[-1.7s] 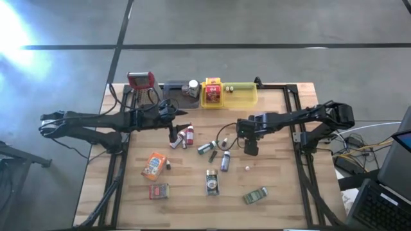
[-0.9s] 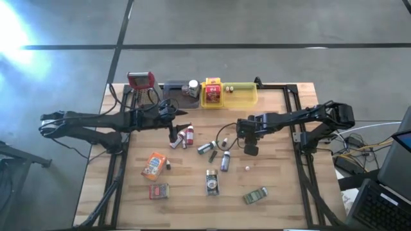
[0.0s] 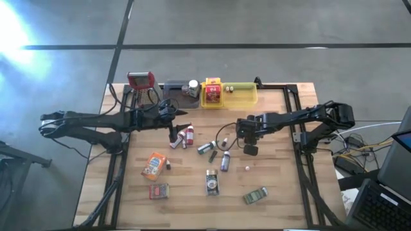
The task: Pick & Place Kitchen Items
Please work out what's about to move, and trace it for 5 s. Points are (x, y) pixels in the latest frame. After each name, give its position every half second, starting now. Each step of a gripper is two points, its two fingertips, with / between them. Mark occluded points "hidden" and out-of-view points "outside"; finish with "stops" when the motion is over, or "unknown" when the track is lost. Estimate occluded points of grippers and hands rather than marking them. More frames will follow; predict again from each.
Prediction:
robot's right gripper: (245, 140)/(245, 138) (241, 130)/(241, 128) (237, 105)/(237, 103) (237, 93)/(238, 92) (238, 89)/(239, 87) (236, 89)/(237, 88) (237, 88)/(237, 87) (236, 88)/(237, 87) stops

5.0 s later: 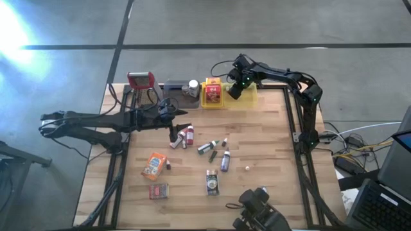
robot's left gripper: (188, 113)/(191, 124) (188, 113)/(191, 124) (188, 113)/(191, 124) (188, 114)/(190, 125) (188, 114)/(191, 125) (188, 114)/(191, 124) (188, 114)/(191, 124) (187, 114)/(190, 125) (186, 116)/(189, 126) (181, 114)/(186, 123) (170, 121)/(175, 127)
robot's right gripper: (234, 90)/(236, 87) (233, 88)/(236, 85) (235, 86)/(237, 84) (244, 98)/(244, 98) (259, 107)/(259, 107) (269, 109)/(269, 109) (274, 112)/(274, 112) (275, 113)/(275, 113) stops

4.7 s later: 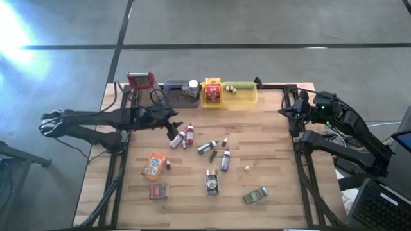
robot's left gripper: (177, 114)/(183, 123) (169, 124)/(173, 129) (174, 121)/(179, 129) (174, 120)/(179, 130) (176, 125)/(181, 140) (177, 128)/(182, 143) (178, 131)/(181, 146) (176, 135)/(179, 153) (172, 140)/(174, 159) (165, 153)/(169, 171) (157, 170)/(161, 189)

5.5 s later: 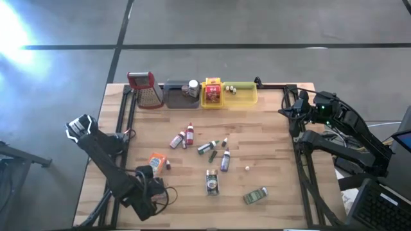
red spice tin: (159, 191) (159, 191) (159, 191) (159, 191) (159, 191) (159, 191) (159, 191) (164, 190) (181, 185) (196, 175) (199, 163)
robot's left gripper: (154, 181)/(156, 201) (154, 182)/(156, 202) (152, 183)/(155, 202) (155, 184)/(157, 202) (153, 183)/(155, 201) (153, 183)/(156, 200) (154, 184)/(156, 201) (157, 187)/(160, 202) (174, 184)/(180, 196) (190, 173)/(196, 184) (192, 160)/(199, 170)

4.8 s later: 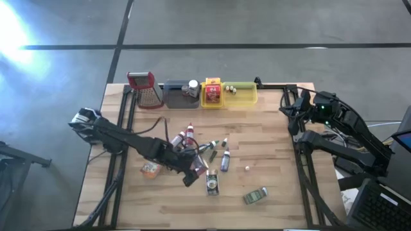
red spice tin: (199, 166) (199, 158) (199, 150) (199, 141) (197, 140) (203, 131) (208, 126) (208, 127) stops
robot's left gripper: (192, 166)/(198, 177) (194, 151)/(202, 159) (196, 146)/(204, 152) (197, 150)/(207, 142) (199, 152)/(204, 137) (207, 140)/(213, 126) (212, 134)/(219, 122) (208, 137)/(216, 127) (207, 137)/(215, 128) (207, 137)/(216, 127) (207, 135)/(217, 123)

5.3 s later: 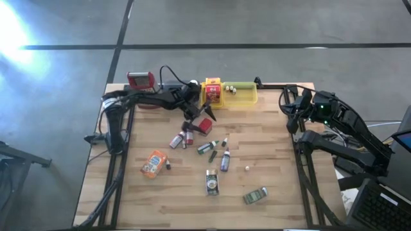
robot's left gripper: (205, 134)/(215, 121) (205, 128)/(215, 117) (211, 123)/(214, 122) (223, 110)/(222, 119) (206, 96)/(213, 109) (191, 100)/(203, 110) (194, 103)/(206, 112) (196, 110)/(208, 119) (199, 116)/(210, 124) (198, 119)/(210, 127) (200, 120)/(211, 128)

